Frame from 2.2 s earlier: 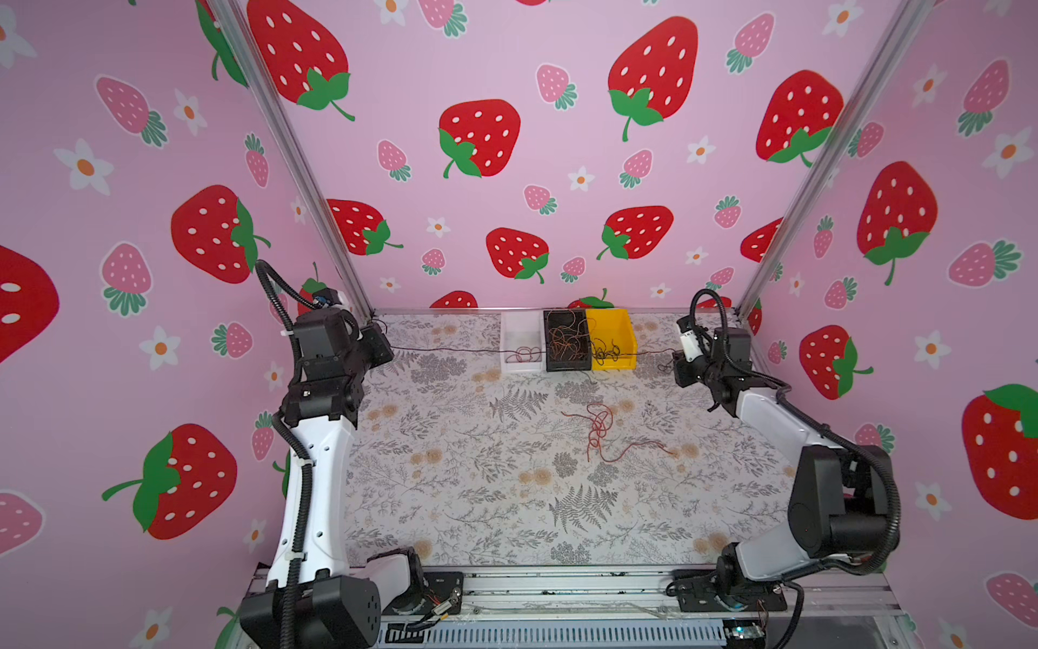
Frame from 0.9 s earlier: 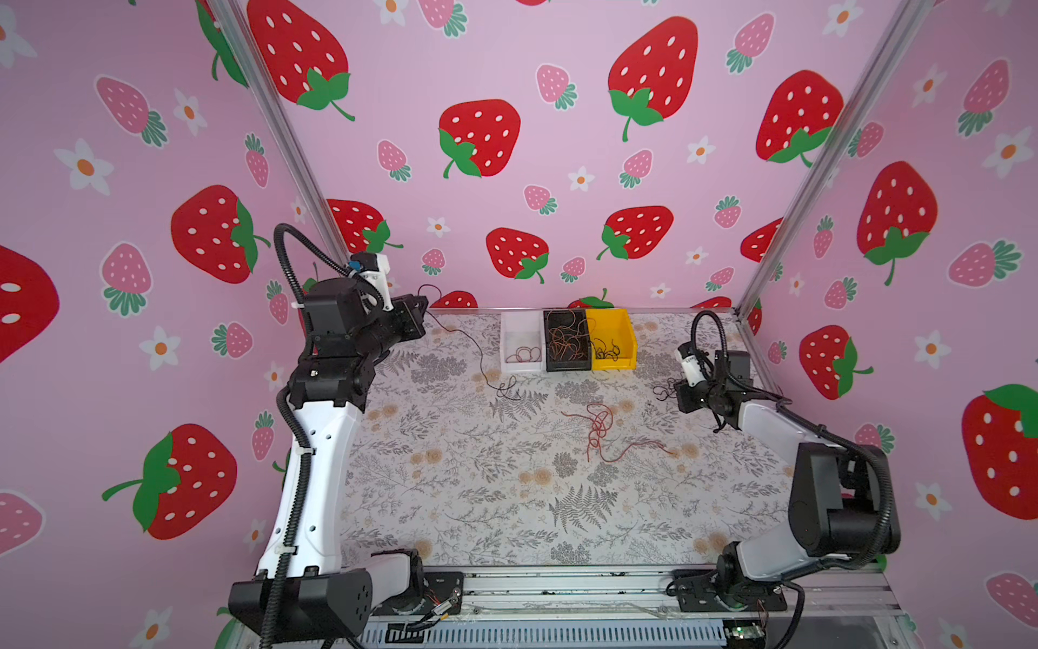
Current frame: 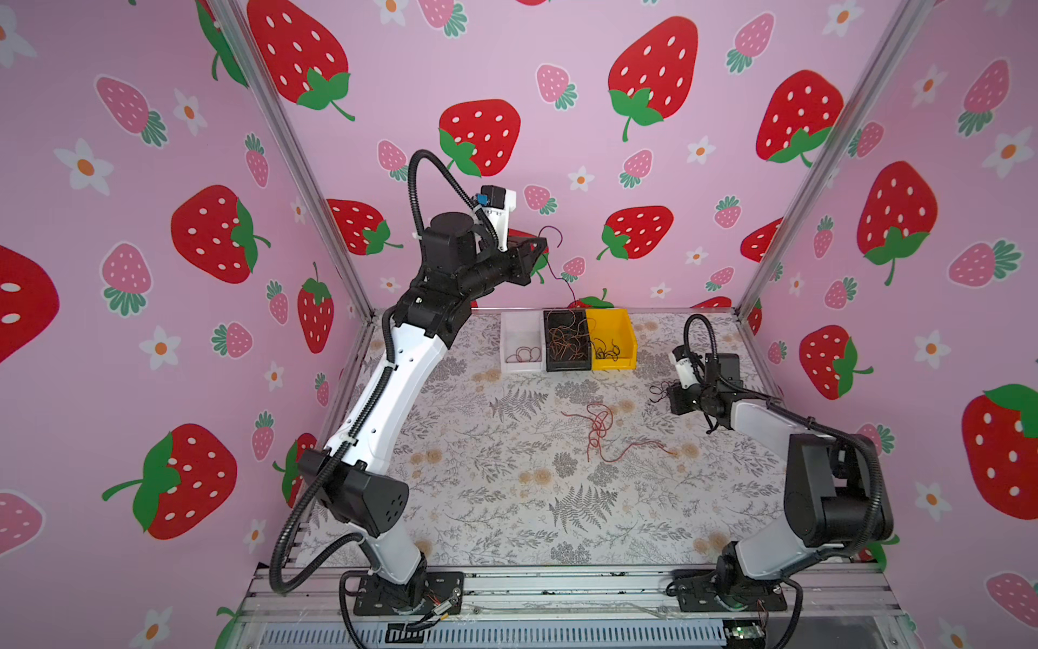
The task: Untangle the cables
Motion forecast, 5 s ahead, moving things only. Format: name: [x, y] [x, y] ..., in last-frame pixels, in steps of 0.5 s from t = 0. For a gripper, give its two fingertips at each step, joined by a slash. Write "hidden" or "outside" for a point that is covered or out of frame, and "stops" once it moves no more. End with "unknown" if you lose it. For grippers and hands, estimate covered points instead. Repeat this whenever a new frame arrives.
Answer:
black cable: [569, 305] [597, 302] [607, 312] [616, 324] [616, 329] [612, 335] [611, 343] stops
black cable: [660, 393] [659, 394] [655, 397] [652, 401] [651, 402] [649, 402] [649, 402] [649, 401] [650, 388] [633, 367] [629, 369]
robot's left gripper: [545, 242]/[545, 242] [592, 226]/[592, 227] [607, 220]/[607, 221] [613, 254]/[613, 254] [616, 265]/[616, 265] [609, 296]/[609, 297] [617, 315]/[617, 315] [604, 322]/[617, 330] [612, 294]/[633, 309] [609, 344]/[622, 359] [614, 364]/[626, 379]
robot's right gripper: [669, 390]/[670, 390] [666, 392]/[666, 392] [662, 392]/[663, 392] [660, 397]/[660, 397] [659, 399]/[659, 399] [658, 402]/[658, 402] [658, 403]/[658, 403] [658, 403]/[658, 403] [663, 382]/[663, 382] [657, 349]/[657, 349] [650, 349]/[650, 349]

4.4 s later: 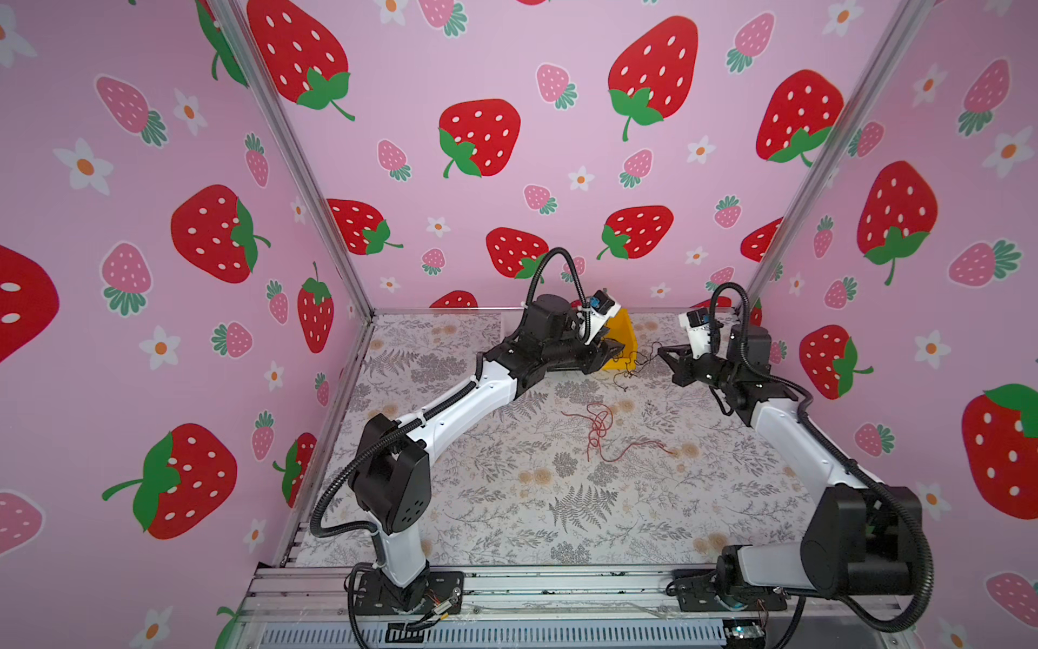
black cable: [634, 367] [629, 368] [624, 370] [620, 357] [617, 321] [626, 286] [636, 301] [637, 314] [641, 315] [642, 315] [614, 304]
robot's left gripper: [610, 332]/[624, 347] [613, 363]/[625, 379] [613, 363]/[621, 371] [615, 347]/[615, 347] [609, 296]/[609, 296] [629, 249]/[629, 249] [643, 260]/[643, 260] [652, 257]/[652, 257] [661, 261]/[662, 261] [658, 253]/[658, 253] [607, 233]/[607, 233]
robot's right gripper: [659, 351]/[659, 351] [650, 349]/[650, 349] [647, 350]/[647, 350] [647, 347]/[647, 347] [647, 344]/[652, 341] [622, 372]/[633, 364] [619, 384]/[635, 368] [627, 389]/[646, 374] [600, 407]/[611, 388] [598, 402]/[605, 391] [613, 390]/[613, 390]

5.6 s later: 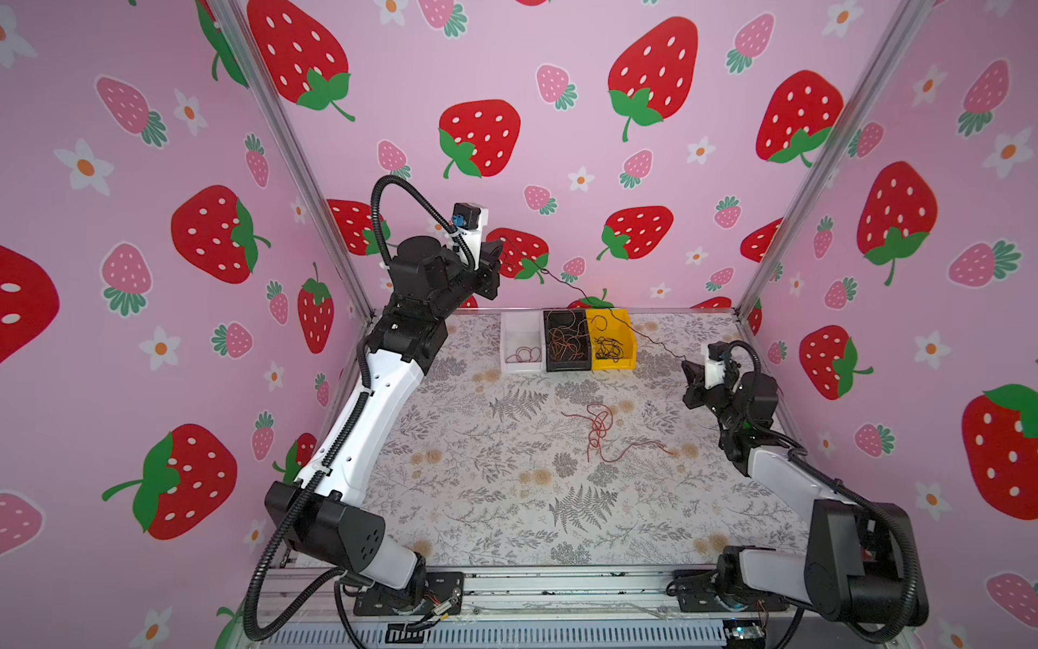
black cable: [587, 303] [594, 307] [594, 308] [592, 307] [605, 319] [611, 327] [610, 339] stops
robot's left gripper: [501, 244]/[501, 244] [497, 250]/[497, 251] [484, 258]/[485, 258] [481, 252]/[481, 252] [577, 274]/[577, 274] [606, 294]/[606, 294] [610, 305]/[610, 305] [603, 297]/[604, 297] [600, 299]/[600, 299] [612, 326]/[614, 327] [603, 316]/[626, 323]
robot's right gripper: [684, 363]/[684, 363] [699, 362]/[700, 362] [708, 362]/[709, 362] [700, 359]/[700, 359] [646, 333]/[646, 333] [632, 320]/[632, 320] [611, 313]/[620, 309] [612, 319]/[633, 313] [617, 321]/[647, 312] [635, 327]/[665, 324] [641, 321]/[666, 319]

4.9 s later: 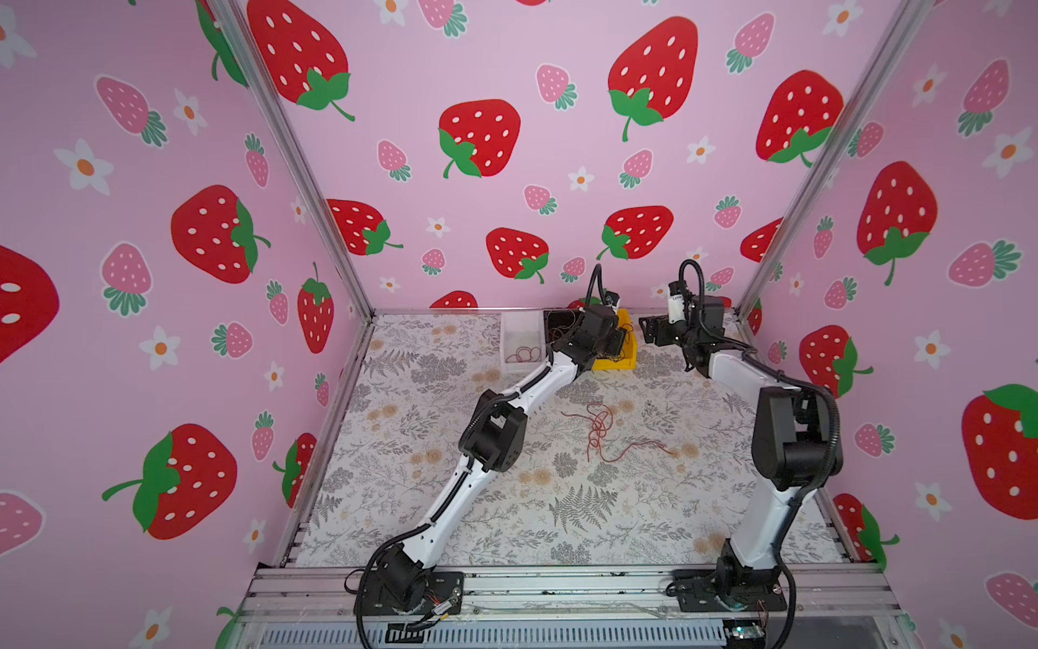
red cable: [613, 436] [613, 436] [613, 436] [613, 436] [613, 438] [613, 440] [613, 440] [612, 439] [619, 431] [639, 412] [637, 396]
orange cable: [597, 423] [597, 423] [597, 423] [597, 423] [597, 423] [597, 423] [597, 423] [597, 423] [605, 418] [626, 403] [629, 395]
robot's left gripper: [604, 323]/[625, 330] [600, 293]/[623, 306] [588, 396]/[606, 402] [551, 400]/[569, 398] [553, 421]/[571, 410] [556, 423]/[570, 410] [563, 422]/[571, 415] [566, 420]/[566, 420] [552, 402]/[552, 402] [479, 378]/[479, 378] [522, 392]/[538, 377]
robot's right gripper: [641, 318]/[667, 317] [649, 320]/[676, 319] [632, 394]/[656, 392] [630, 434]/[656, 433] [630, 453]/[658, 454] [630, 460]/[654, 459] [629, 458]/[650, 457] [628, 458]/[651, 456] [639, 455]/[640, 455] [670, 420]/[670, 420] [638, 413]/[638, 413]

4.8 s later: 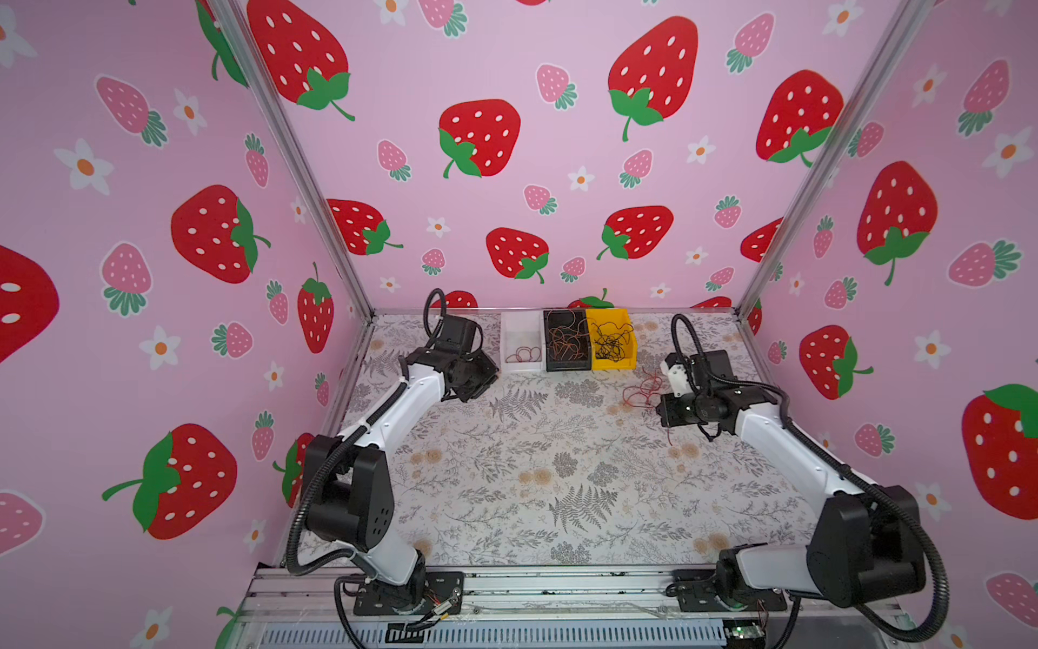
red cable: [650, 401] [616, 389] [600, 375] [585, 356] [565, 335] [533, 312] [518, 313] [520, 316] [520, 321] [518, 326] [519, 332]
orange cable: [639, 394] [613, 397] stops
robot's left gripper: [490, 385]/[497, 378] [527, 392]/[552, 365] [529, 394]/[552, 367] [515, 347]/[541, 336] [495, 345]/[518, 340] [462, 352]/[481, 344] [459, 356]/[478, 348] [458, 365]/[480, 354] [463, 372]/[487, 359] [462, 369]/[487, 356] [466, 336]/[491, 325]
robot's right gripper: [657, 411]/[658, 411] [621, 408]/[622, 408] [612, 396]/[612, 396] [608, 389]/[608, 389] [573, 351]/[573, 351] [543, 324]/[543, 324] [524, 322]/[524, 322] [528, 327]/[529, 327] [527, 325]/[527, 325] [520, 337]/[525, 337] [518, 347]/[535, 345]

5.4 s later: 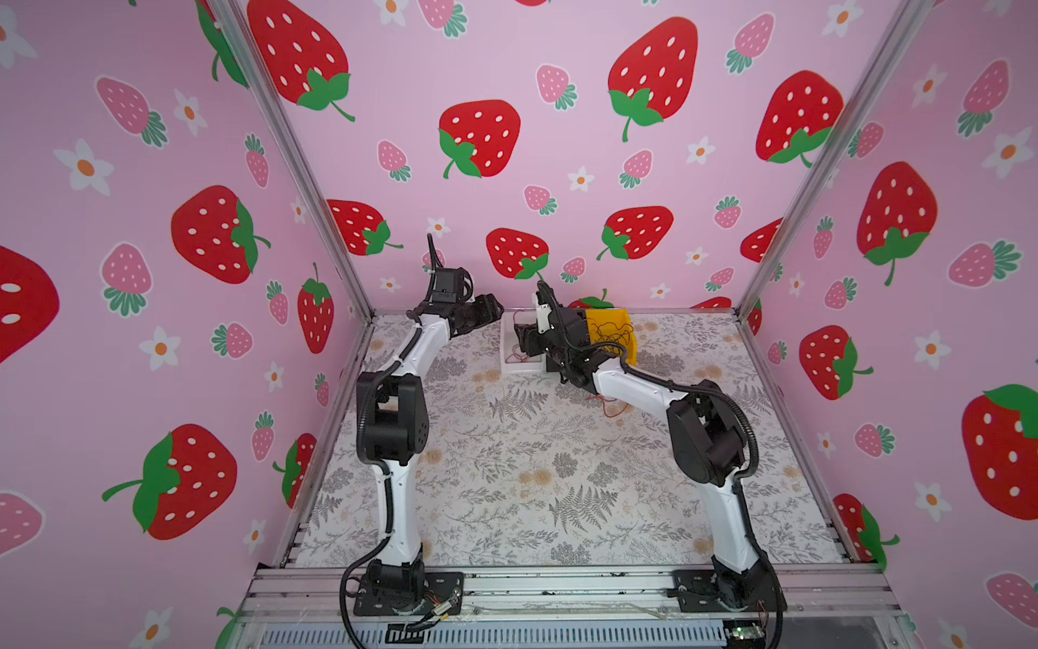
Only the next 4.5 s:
black cable: [610, 346] hidden hidden [605, 346] [608, 359] [610, 373] [611, 376] [611, 379] [609, 386] [607, 391]
black cable: [610, 341] hidden hidden [605, 341] [608, 355] [610, 369] [611, 370] [611, 373] [609, 379] [608, 385]
red cable: [521, 336] [523, 339] [524, 339] [521, 344] [520, 358] [520, 369] stops
white bin: [522, 341] [522, 341] [522, 341] [520, 346] [518, 361] [520, 373] [521, 374] [518, 374] stops
black bin: [566, 339] [566, 339] [566, 339] [563, 343] [564, 357] [566, 369] [566, 370] [565, 372] [563, 376] [561, 380]
yellow bin: [611, 339] [611, 339] [611, 339] [609, 339] [609, 352] [611, 364] [612, 366] [613, 371] [612, 378] [610, 383]
robot's left gripper: [483, 318]/[503, 309] [493, 337]/[510, 329] [497, 346]/[511, 342] [500, 357]/[505, 355] [496, 375]/[501, 374] [496, 381]/[504, 380] [489, 373]/[506, 369] [472, 361]/[491, 356] [475, 369]/[496, 364] [487, 378]/[500, 376]
robot's right gripper: [515, 325]/[536, 321] [538, 322]/[554, 320] [573, 341]/[586, 339] [614, 380]/[636, 378] [616, 414]/[636, 414] [612, 413]/[622, 414] [627, 412]/[627, 412] [626, 404]/[627, 404] [638, 410]/[638, 410] [637, 414]/[637, 414]

